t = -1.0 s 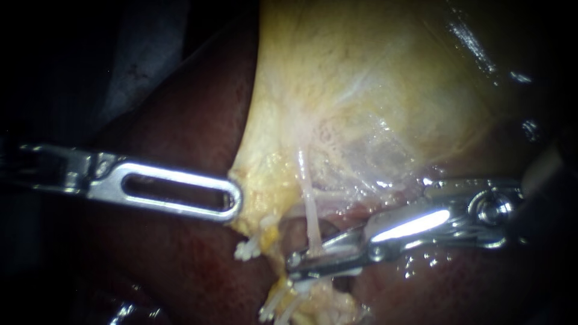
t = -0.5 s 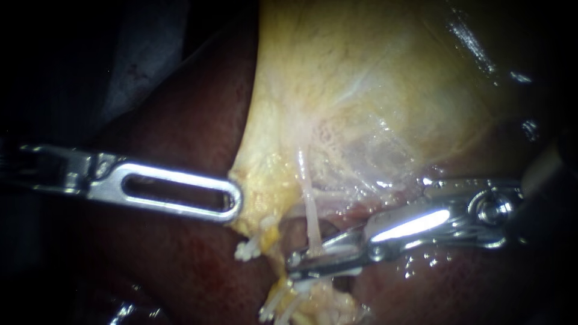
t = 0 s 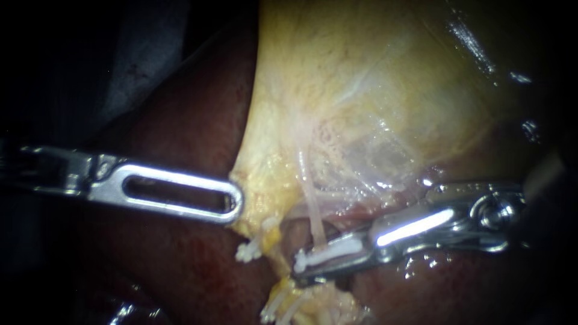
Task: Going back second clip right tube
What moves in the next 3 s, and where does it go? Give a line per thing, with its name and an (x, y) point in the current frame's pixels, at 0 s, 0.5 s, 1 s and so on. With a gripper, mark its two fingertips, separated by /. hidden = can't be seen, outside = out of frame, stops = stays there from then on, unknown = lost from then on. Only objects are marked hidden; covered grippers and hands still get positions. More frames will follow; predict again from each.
white surgical clip: (328, 252) (329, 247) (328, 249) (330, 249) (330, 249) (334, 250) (343, 255)
yellow gallbladder: (370, 97) (370, 97) (370, 97) (370, 97) (371, 98) (377, 100) (390, 102)
left gripper: (243, 203)/(240, 208) (243, 205)/(240, 209) (247, 205)/(243, 209) (250, 205)/(246, 210) (253, 206)/(249, 211) (269, 211)/(265, 216) (299, 223)/(295, 227)
right gripper: (295, 257)/(294, 275) (303, 239)/(299, 283) (331, 210)/(336, 258) (366, 181)/(378, 237) (405, 137)/(417, 203) (406, 132)/(417, 198) (398, 137)/(408, 204)

